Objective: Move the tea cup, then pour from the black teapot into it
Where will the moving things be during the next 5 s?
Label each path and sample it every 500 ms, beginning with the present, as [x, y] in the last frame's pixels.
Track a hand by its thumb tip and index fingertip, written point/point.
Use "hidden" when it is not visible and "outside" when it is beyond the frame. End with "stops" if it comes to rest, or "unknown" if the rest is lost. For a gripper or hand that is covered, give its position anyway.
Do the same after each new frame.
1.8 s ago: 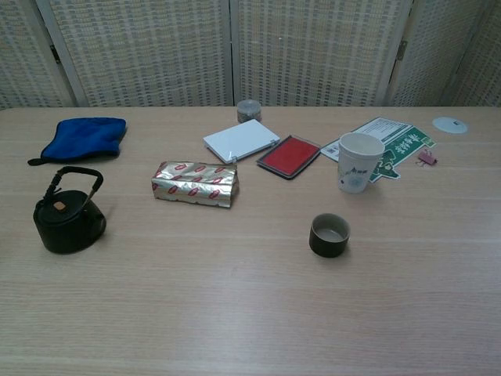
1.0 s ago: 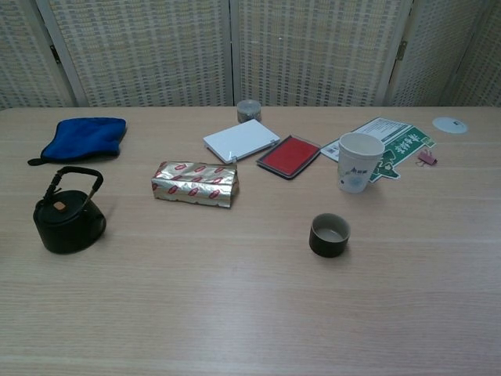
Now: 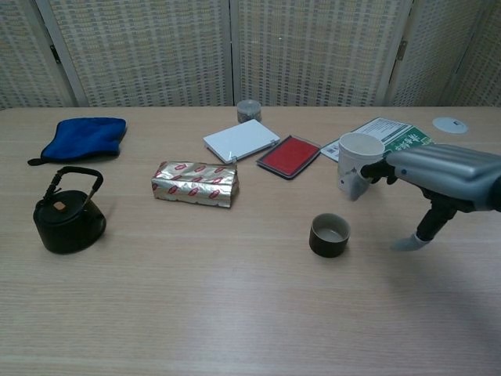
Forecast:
small dark tea cup: [330, 235] [330, 235] [329, 235] [317, 227] [267, 214] [219, 217] [196, 225] stops
right robot hand: [393, 247]/[352, 199] [364, 249]/[327, 206] [344, 252]/[311, 213] [325, 244]/[298, 210] [275, 232]/[251, 200] [227, 233]/[204, 202] [204, 240]/[182, 209] [204, 238]/[179, 208] [238, 210]/[207, 175] [308, 179]/[274, 136] [429, 121]/[418, 68]

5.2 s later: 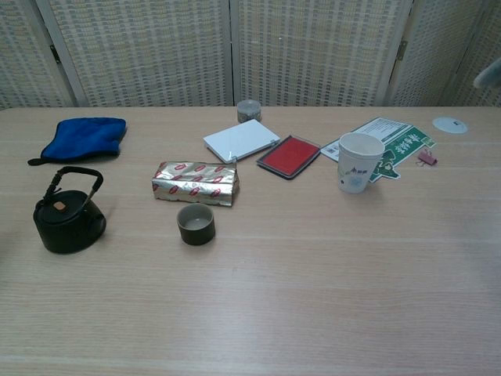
black teapot: [70, 215] [70, 215] [70, 215] [70, 215] [70, 215] [68, 215] [78, 213] [65, 227] [61, 234] stops
left robot hand: outside [34, 197]/[64, 145] [94, 139]/[99, 153] [101, 154]/[91, 170] [106, 168]/[85, 184] [88, 164]/[66, 183] [69, 166]/[53, 183] [64, 186]/[49, 187] [60, 200]/[51, 189] [48, 228]/[67, 182] [34, 251]/[71, 183]

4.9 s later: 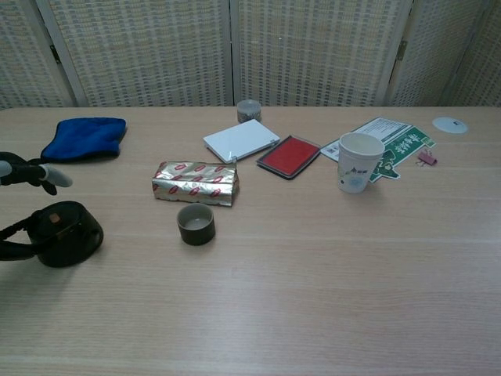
black teapot: [61, 234] [66, 226] [77, 214] [85, 207] [85, 207] [85, 207] [85, 207] [85, 209] [84, 212] [83, 214] [82, 218]
left robot hand: [34, 252]/[71, 184] [34, 246]/[72, 180] [42, 233]/[78, 169] [45, 226]/[85, 163] [15, 245]/[55, 195] [25, 251]/[61, 205] [34, 255]/[66, 211] [36, 262]/[65, 217] [35, 272]/[62, 228] [36, 280]/[56, 243] [48, 275]/[42, 249]

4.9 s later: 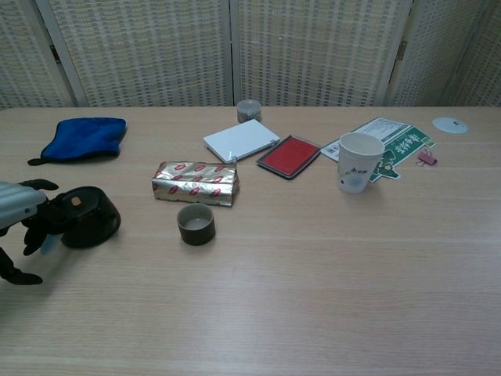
black teapot: [82, 217] [80, 220] [74, 219] [58, 221] [46, 212] [58, 195] [91, 185] [116, 183] [132, 180] [145, 173] [155, 173]
left robot hand: [41, 280]/[44, 252] [76, 251]/[35, 234] [88, 208]/[29, 212] [87, 181]/[25, 190] [79, 167]/[21, 169] [89, 154]/[32, 150] [122, 148]/[67, 141] [148, 154]/[98, 143] [163, 164]/[119, 149] [180, 165]/[138, 150] [192, 169]/[152, 153]

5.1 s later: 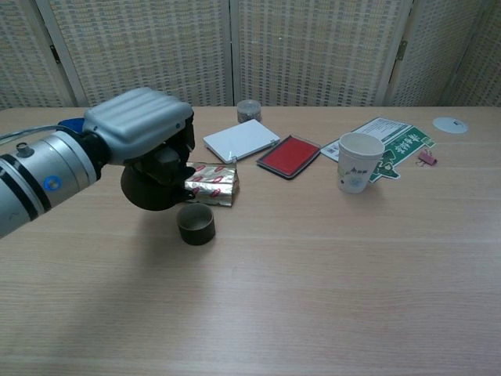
black teapot: [157, 174] [156, 172] [154, 170] [151, 167] [150, 164] [151, 163] [152, 164] [157, 173] [146, 173] [111, 178] [85, 193]
left robot hand: [194, 170]/[154, 154] [193, 172]/[157, 158] [192, 172]/[157, 160] [189, 171]/[155, 159] [188, 169]/[155, 158] [188, 168]/[155, 158] [189, 169]/[155, 158] [194, 169]/[155, 156] [173, 146]/[126, 134] [135, 116]/[82, 139] [114, 128]/[59, 161]

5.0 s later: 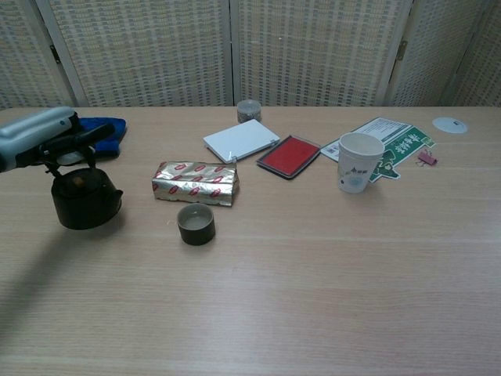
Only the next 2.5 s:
black teapot: [85, 193] [84, 210] [78, 213] stops
left robot hand: [114, 128]/[59, 161] [108, 144]/[52, 173] [107, 159]/[54, 186] [105, 161]/[94, 186] [69, 163]/[69, 142] outside

